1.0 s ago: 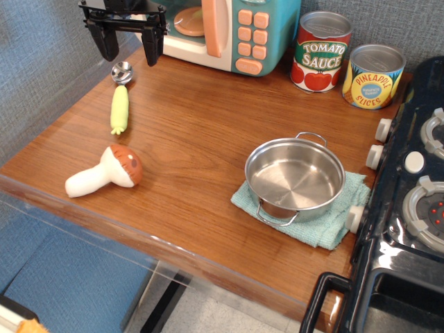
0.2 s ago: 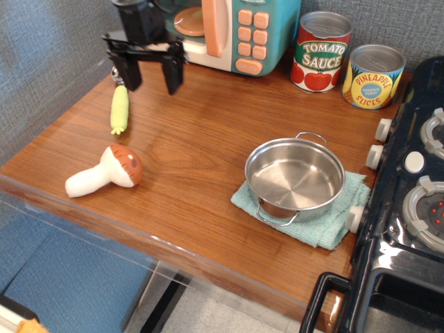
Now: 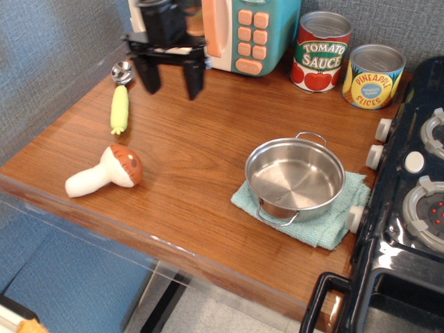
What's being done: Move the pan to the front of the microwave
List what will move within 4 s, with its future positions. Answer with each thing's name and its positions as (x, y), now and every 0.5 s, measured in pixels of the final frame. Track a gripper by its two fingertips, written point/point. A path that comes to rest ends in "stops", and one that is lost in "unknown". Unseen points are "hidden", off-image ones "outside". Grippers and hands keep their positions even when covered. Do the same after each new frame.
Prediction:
silver metal pan: (295, 180) (295, 180) (295, 180) (296, 180) (305, 182) (284, 95) (218, 99) (214, 101) (210, 103)
black robot gripper: (153, 93)/(194, 99) (214, 119)/(257, 135) (237, 146)/(278, 169) (244, 163)/(271, 178) (255, 165)/(264, 170) (234, 90)/(242, 94) (176, 94)/(185, 97) (176, 84)/(195, 88) (176, 73)/(204, 80)

